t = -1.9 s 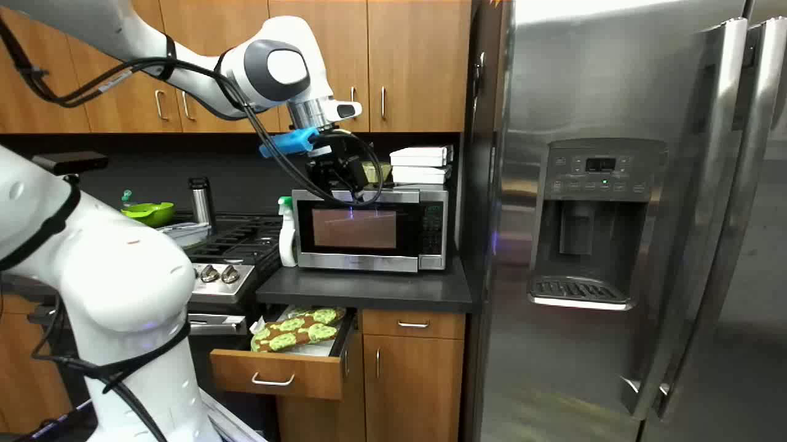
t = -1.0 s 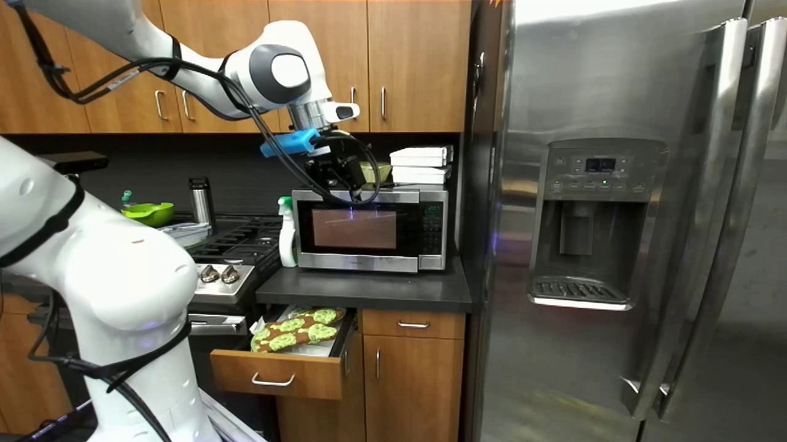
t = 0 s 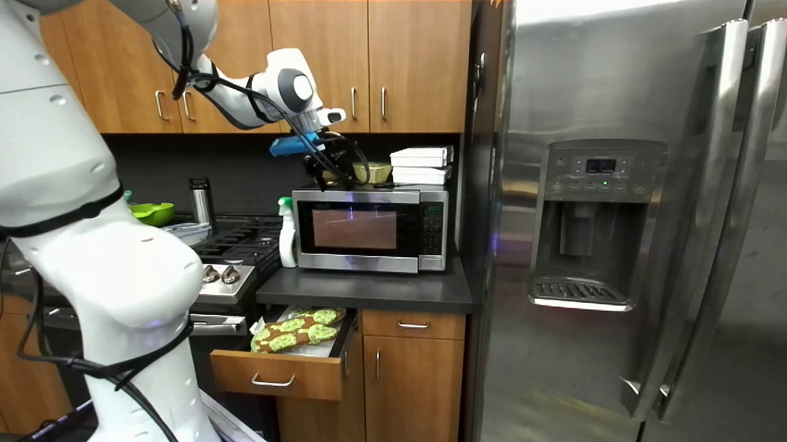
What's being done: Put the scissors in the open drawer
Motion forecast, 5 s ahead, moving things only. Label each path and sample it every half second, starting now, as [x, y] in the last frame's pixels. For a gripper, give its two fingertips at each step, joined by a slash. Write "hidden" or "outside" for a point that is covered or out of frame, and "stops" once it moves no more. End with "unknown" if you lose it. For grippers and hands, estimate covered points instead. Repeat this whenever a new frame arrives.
gripper: [350, 191]/[327, 191] [353, 178]/[332, 179] [359, 175]/[340, 175] [368, 171]/[351, 171] [373, 170]/[360, 170] [375, 168]/[363, 165] [376, 170]/[365, 166] [379, 175]/[368, 170] [388, 178]/[377, 173] stops

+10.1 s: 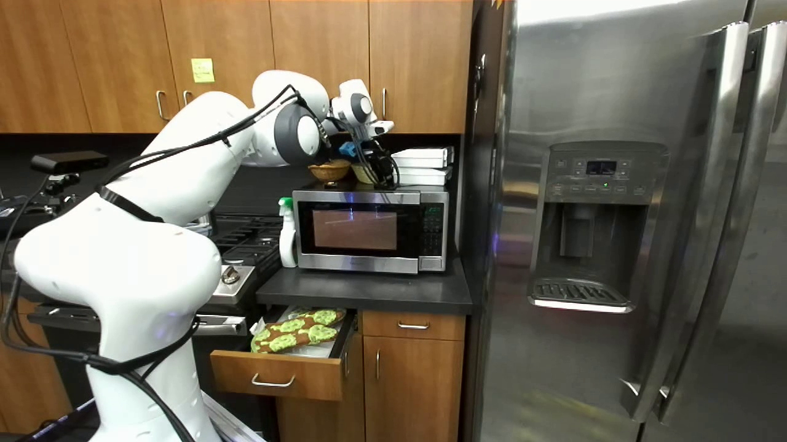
black scissors: [385, 185] [385, 185] [385, 185] [385, 185] [385, 185] [386, 185] [387, 184] [388, 183] [392, 179] [396, 175] [400, 170]
gripper: [391, 184]/[383, 181] [391, 183]/[383, 180] [391, 186]/[382, 183] [390, 187]/[382, 184] [388, 187]/[384, 186] [386, 187]/[386, 187] [386, 186]/[386, 186] [386, 184]/[386, 184] [389, 179]/[388, 178] [393, 172]/[392, 172] [397, 166]/[396, 166]

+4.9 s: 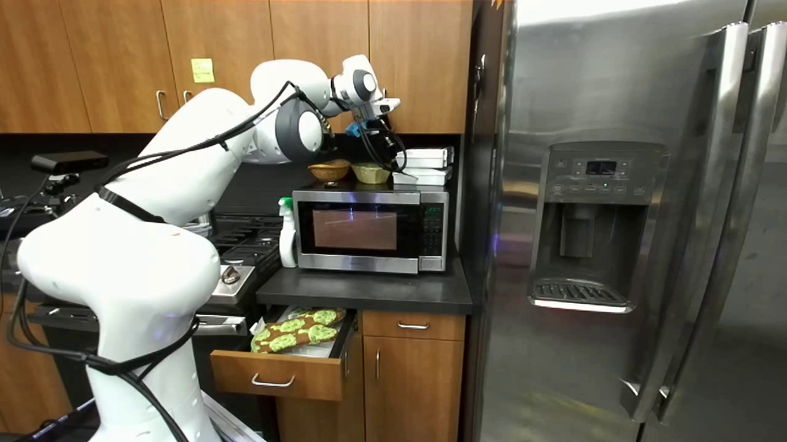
black scissors: [400, 171] [402, 167] [407, 160] [409, 156] [410, 155] [410, 157] [405, 160] [398, 163] [394, 163] [390, 162] [386, 165]
gripper: [396, 167]/[396, 167] [400, 160]/[400, 160] [406, 152]/[405, 152] [410, 146]/[410, 146] [412, 144]/[411, 144] [411, 148]/[411, 147] [406, 150]/[405, 150] [398, 152]/[398, 152] [391, 153]/[390, 152] stops

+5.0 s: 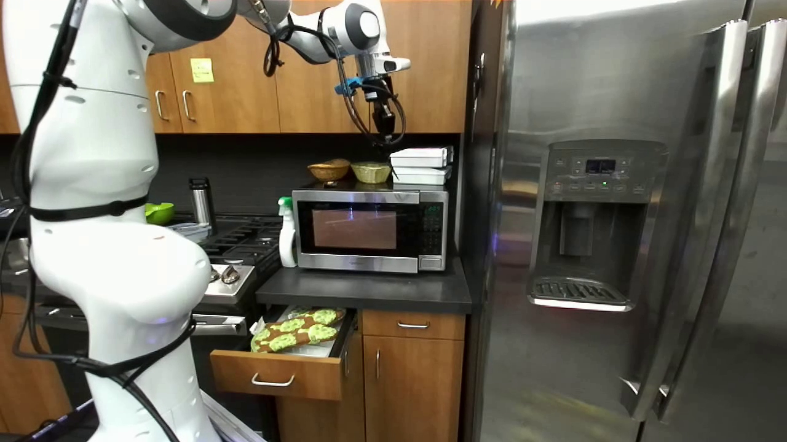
black scissors: [386, 165] [382, 170] [374, 185] [362, 204] [351, 218] [342, 231] [332, 243] [322, 254] [315, 263] [309, 271] [305, 280]
gripper: [390, 149]/[389, 148] [387, 157]/[386, 157] [381, 176]/[380, 176] [369, 194]/[368, 194] [357, 207]/[357, 206] [350, 217]/[350, 217] [337, 232]/[337, 232] [327, 247]/[326, 247] [316, 257]/[316, 257] [310, 264]/[310, 263] [308, 272]/[308, 272]

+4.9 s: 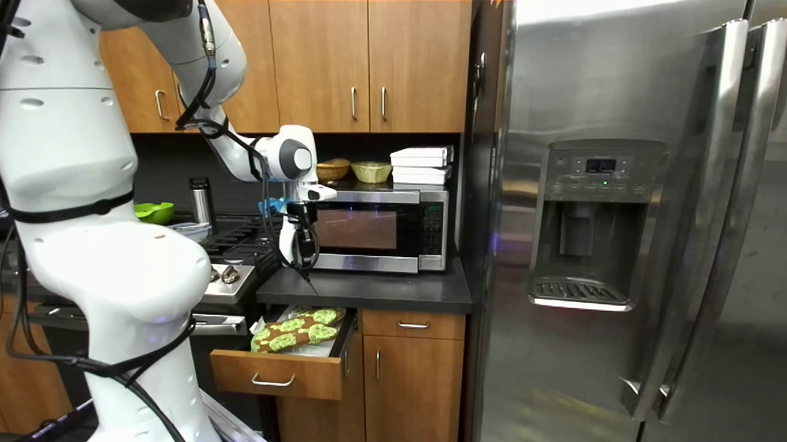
black scissors: [305, 277] [306, 286] [306, 295] [303, 301] [304, 305] [305, 309] [307, 317] [308, 327] [308, 333] [308, 337] [307, 341]
gripper: [309, 270]/[309, 269] [308, 278]/[308, 277] [308, 284]/[308, 283] [303, 289]/[303, 289] [303, 293]/[303, 293] [305, 297]/[305, 297] [303, 304]/[303, 303] [303, 311]/[302, 311] [302, 322]/[299, 318] [303, 321]/[296, 311] [305, 292]/[298, 283]

